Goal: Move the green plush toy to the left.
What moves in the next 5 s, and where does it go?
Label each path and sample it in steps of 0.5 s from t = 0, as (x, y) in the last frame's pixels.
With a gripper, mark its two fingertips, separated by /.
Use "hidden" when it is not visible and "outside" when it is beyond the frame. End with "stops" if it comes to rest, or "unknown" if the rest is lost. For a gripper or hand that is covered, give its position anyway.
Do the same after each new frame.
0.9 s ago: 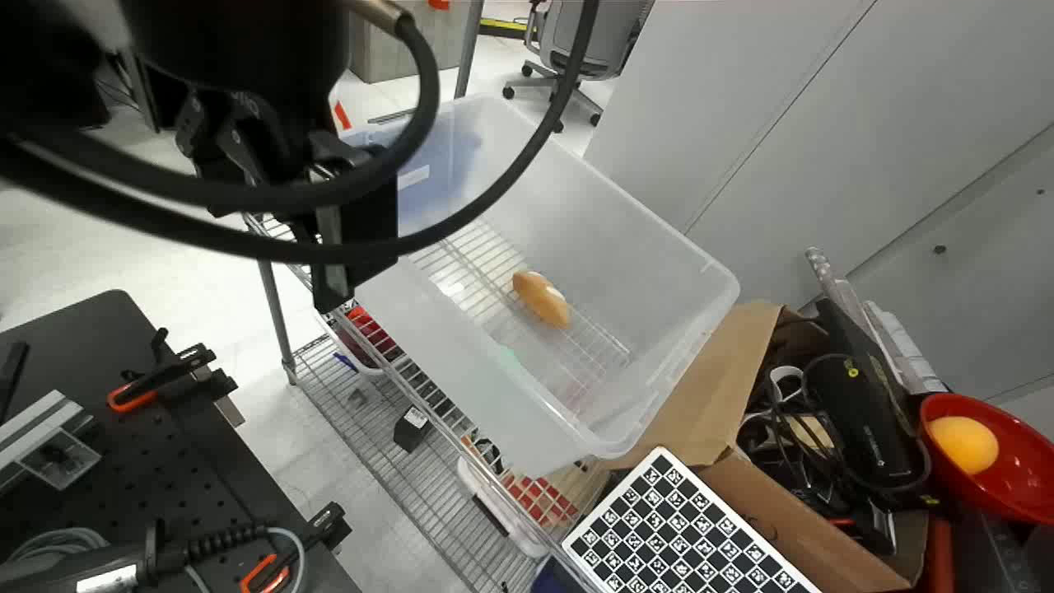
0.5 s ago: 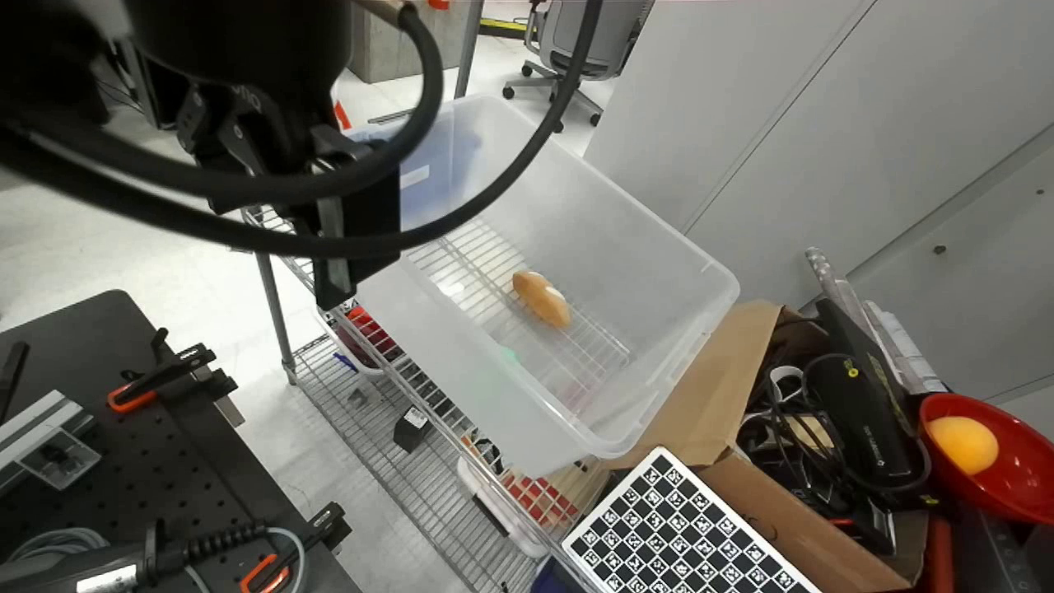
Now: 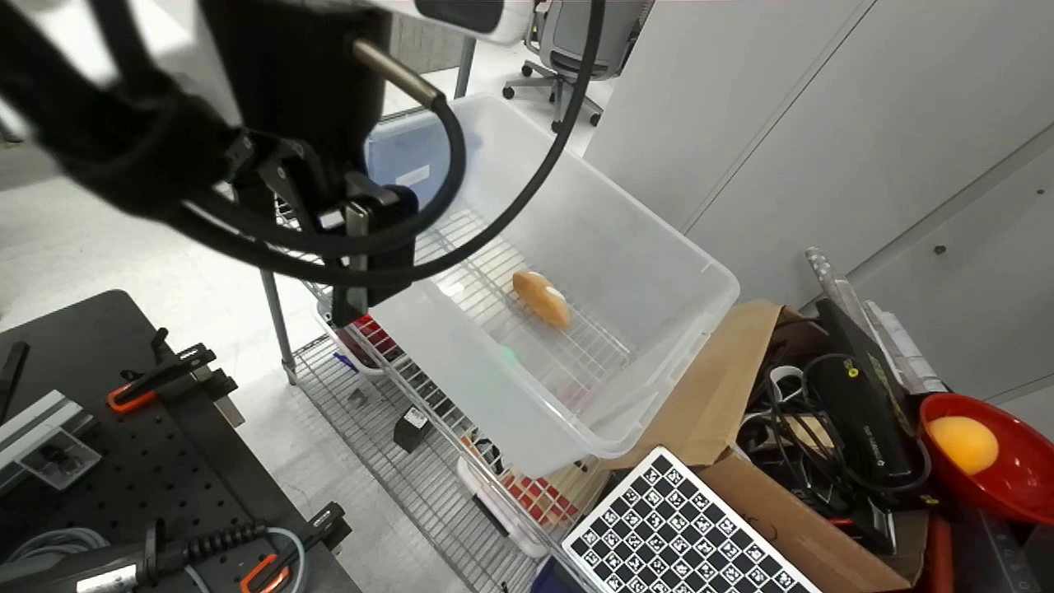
green plush toy: (502, 357) (502, 357) (502, 357) (502, 357) (502, 357) (502, 357) (502, 357) (522, 339) (492, 234) (422, 241) hidden
gripper: (344, 314)/(262, 231) (468, 281)/(414, 219) (496, 306)/(463, 253) (479, 350)/(456, 307) (505, 363)/(483, 324) (500, 398)/(477, 361) (495, 382)/(483, 366) (513, 358)/(510, 353) (484, 248)/(481, 243) (411, 248)/(406, 242) (375, 282)/(371, 277)

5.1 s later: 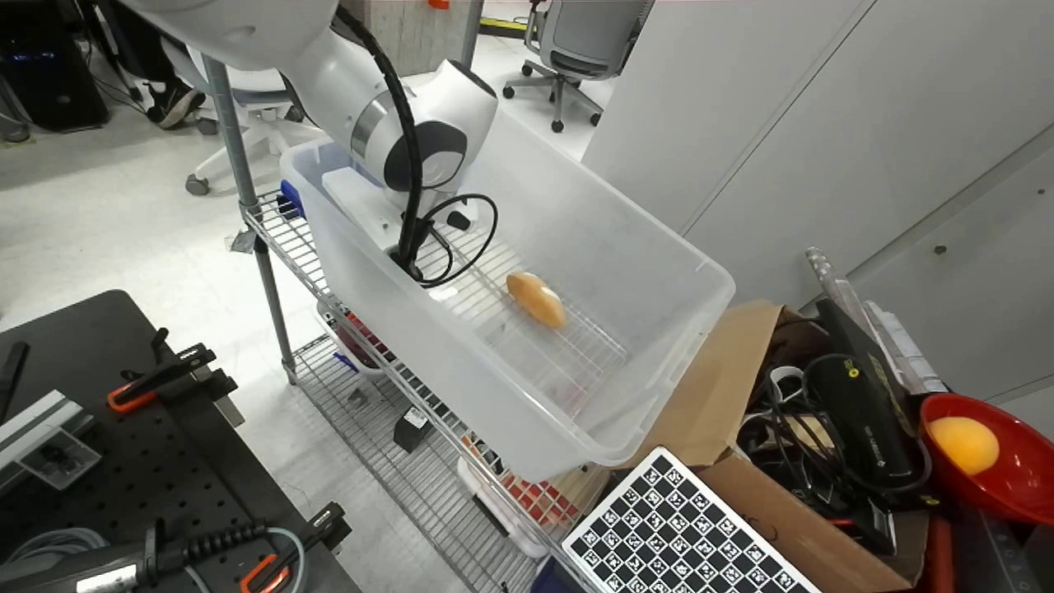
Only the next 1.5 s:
gripper: (373, 293)/(369, 287) (377, 324)/(368, 312) (399, 324)/(373, 291) (426, 296)/(391, 253)

